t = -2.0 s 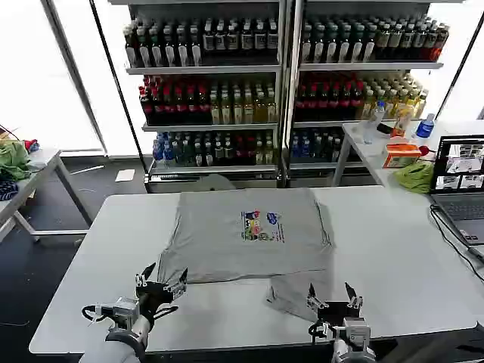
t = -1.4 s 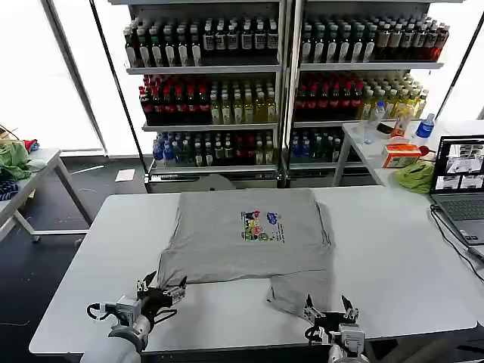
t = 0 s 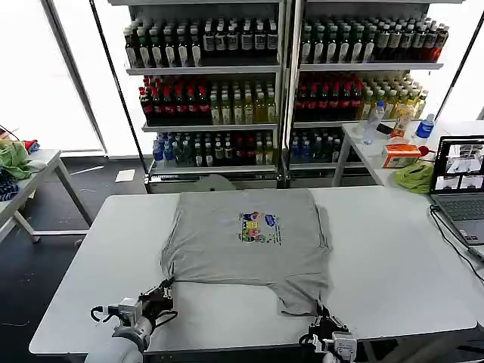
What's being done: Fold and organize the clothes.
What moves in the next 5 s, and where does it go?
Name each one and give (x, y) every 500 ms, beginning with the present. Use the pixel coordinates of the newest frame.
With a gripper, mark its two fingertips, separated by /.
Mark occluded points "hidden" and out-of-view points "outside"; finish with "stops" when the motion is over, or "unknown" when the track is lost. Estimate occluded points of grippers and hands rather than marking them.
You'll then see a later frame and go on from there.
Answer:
gray printed T-shirt: (251, 244) (251, 241) (248, 228) (247, 221) stops
robot's left gripper: (172, 281)/(172, 281) (177, 270)/(177, 270) (178, 246)/(178, 246) (187, 224)/(187, 224) (193, 216)/(193, 216) (185, 215)/(188, 215) (173, 214)/(195, 214) (168, 218)/(191, 219) (168, 222)/(190, 222) (164, 223)/(187, 223) (165, 227)/(188, 227)
robot's right gripper: (321, 301)/(321, 301) (322, 271)/(322, 271) (319, 233)/(319, 233) (311, 206)/(311, 206) (308, 195)/(308, 195) (307, 199)/(307, 199) (294, 204)/(316, 204) (296, 196)/(319, 200) (301, 197)/(324, 202) (315, 214)/(339, 217) (321, 228)/(346, 229)

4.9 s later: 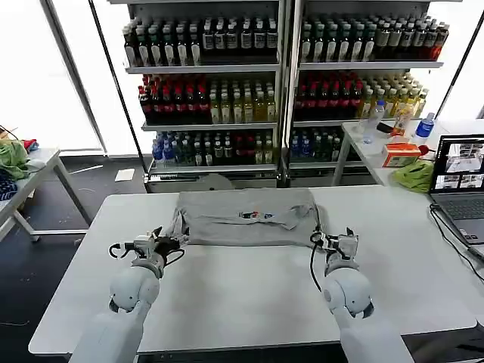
gray printed T-shirt: (246, 218) (246, 218) (246, 218) (246, 218) (248, 220) (254, 228) (258, 245) (260, 264) (260, 268) stops
robot's left gripper: (165, 226)/(188, 226) (162, 228)/(185, 229) (171, 233)/(175, 233) (173, 236)/(173, 236) (173, 238)/(173, 238) (171, 244)/(171, 244) (170, 269)/(170, 269) (152, 295)/(181, 295) (150, 301)/(180, 301) (149, 277)/(179, 278) (164, 238)/(191, 242)
robot's right gripper: (321, 226)/(347, 228) (318, 237)/(343, 237) (325, 241)/(326, 241) (321, 247)/(321, 247) (327, 250)/(327, 250) (339, 249)/(339, 249) (350, 272)/(350, 272) (341, 292)/(372, 294) (354, 290)/(387, 294) (367, 248)/(400, 254) (348, 200)/(376, 202)

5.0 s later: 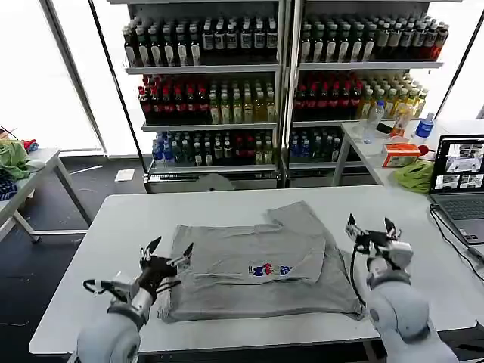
robot's left gripper: (164, 238)/(191, 242) (174, 212)/(197, 216) (174, 214)/(195, 217) (176, 219)/(197, 222) (172, 224)/(193, 226) (182, 228)/(182, 228) (182, 231)/(182, 231) (185, 230)/(185, 230) (182, 223)/(182, 223) (179, 222)/(179, 222) (179, 233)/(179, 233)
robot's right gripper: (348, 200)/(376, 202) (318, 174)/(341, 172) (302, 187)/(323, 185) (293, 195)/(313, 193) (292, 201)/(312, 198) (302, 206)/(303, 206) (303, 211)/(303, 211) (305, 212)/(305, 212) (305, 200)/(305, 200) (309, 194)/(309, 194) (319, 211)/(319, 211)

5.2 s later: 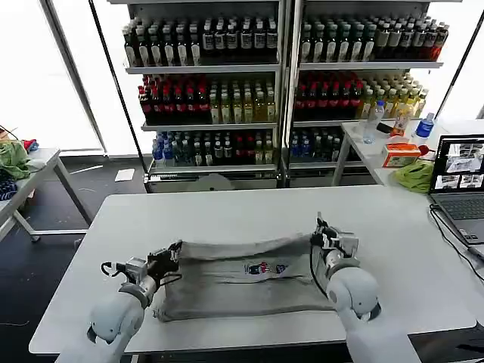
gray printed T-shirt: (257, 278) (258, 282) (259, 283) (259, 283) (259, 283) (259, 283) (259, 283) (259, 283) (259, 283) (200, 279) (143, 274)
robot's left gripper: (181, 241)/(181, 241) (179, 254)/(179, 254) (177, 257)/(177, 257) (168, 256)/(192, 261) (161, 250)/(186, 255) (154, 260)/(180, 260) (156, 268)/(181, 266) (172, 273)/(172, 273) (173, 273)/(173, 273) (138, 264)/(138, 264) (32, 234)/(32, 234)
robot's right gripper: (321, 224)/(321, 224) (328, 251)/(328, 251) (334, 261)/(334, 261) (321, 264)/(348, 264) (333, 240)/(362, 241) (339, 229)/(369, 232) (341, 228)/(372, 230) (344, 227)/(374, 229) (344, 224)/(375, 227) (345, 218)/(376, 221) (350, 219)/(381, 222)

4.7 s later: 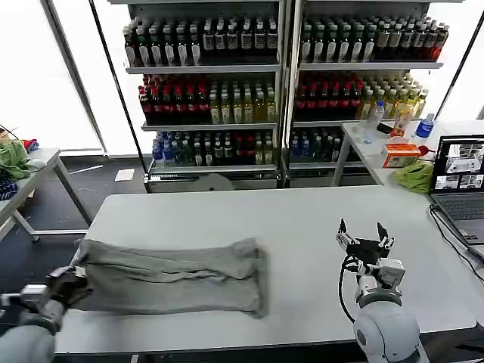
gray printed T-shirt: (170, 278) (125, 272) (123, 272) (139, 273) (143, 275) stops
robot's left gripper: (94, 257)/(94, 257) (18, 224)/(18, 224) (82, 231)/(82, 231) (139, 245)/(139, 245) (175, 252)/(175, 252) (174, 254)/(197, 261) (190, 257)/(213, 261) (164, 231)/(188, 232) (116, 234)/(141, 233) (101, 251)/(126, 250) (102, 262)/(127, 260)
robot's right gripper: (345, 218)/(376, 221) (355, 220)/(386, 224) (367, 227)/(400, 232) (370, 239)/(404, 246) (371, 246)/(405, 253) (365, 246)/(398, 252) (357, 245)/(389, 250) (353, 240)/(385, 245) stops

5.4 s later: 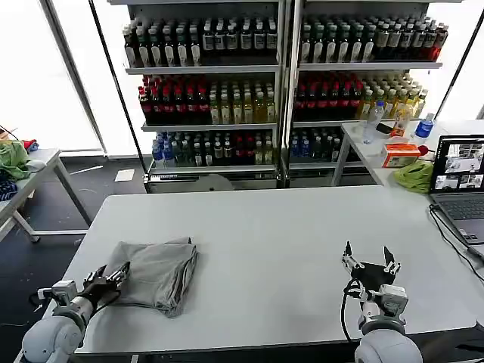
gray printed T-shirt: (146, 275) (138, 274) (106, 267) (74, 257) (110, 258) (174, 261) (201, 262) (211, 264) stops
robot's left gripper: (119, 265)/(119, 265) (119, 265)/(119, 265) (74, 246)/(74, 246) (34, 230)/(34, 230) (125, 233)/(125, 233) (208, 246)/(208, 246) (226, 238)/(250, 243) (226, 231)/(250, 234) (176, 227)/(201, 228) (152, 232)/(178, 233) (148, 237)/(174, 236)
robot's right gripper: (351, 240)/(382, 244) (351, 237)/(382, 241) (347, 235)/(378, 238) (350, 236)/(381, 240) (355, 242)/(387, 247) (356, 248)/(388, 253) (349, 251)/(380, 255) (333, 250)/(361, 253) (287, 245)/(312, 249) (251, 246)/(274, 249) (246, 255)/(259, 256)

